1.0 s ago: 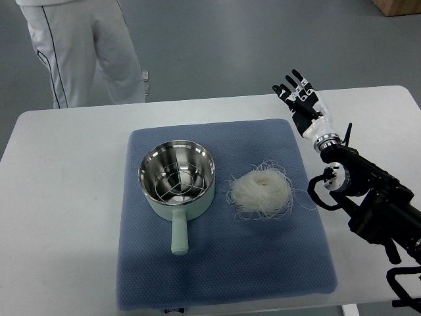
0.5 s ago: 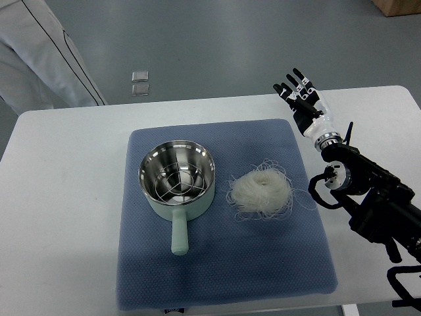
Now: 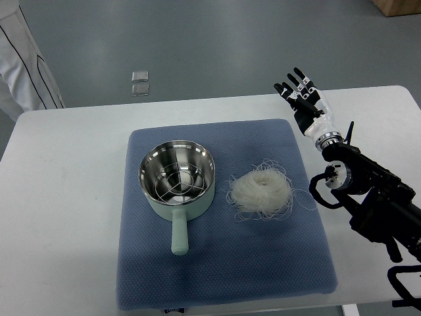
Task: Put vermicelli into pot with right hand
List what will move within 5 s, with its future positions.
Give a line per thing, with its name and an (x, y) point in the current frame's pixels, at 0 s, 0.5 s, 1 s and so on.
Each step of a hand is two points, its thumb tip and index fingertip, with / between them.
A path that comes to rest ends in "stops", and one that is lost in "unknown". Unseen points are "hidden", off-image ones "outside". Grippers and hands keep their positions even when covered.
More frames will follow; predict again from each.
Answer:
white vermicelli bundle: (261, 191) (261, 191) (261, 191) (261, 191) (261, 191) (261, 191) (261, 191) (261, 192) (261, 192) (259, 180) (254, 158)
right robot hand: (276, 86)/(295, 68) (276, 85)/(297, 67) (288, 89)/(303, 52) (294, 145)/(273, 101) (293, 174)/(252, 139) (282, 199)/(238, 167) (274, 214)/(232, 182) (273, 211)/(236, 178) (268, 204)/(243, 184) (262, 183)/(245, 165) (259, 160)/(243, 140)

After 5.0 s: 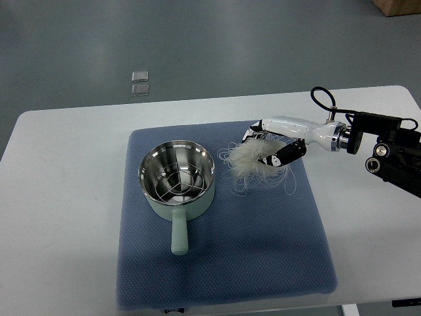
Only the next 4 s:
white vermicelli bundle: (254, 158) (247, 128) (197, 128) (178, 149) (176, 173) (178, 179) stops
right robot hand: (259, 160)/(243, 140) (253, 130)/(238, 109) (205, 131)/(187, 109) (186, 151)/(167, 129) (176, 162)/(155, 136) (180, 152)/(155, 112) (193, 104)/(178, 55) (240, 74)/(249, 36) (265, 78)/(280, 57)

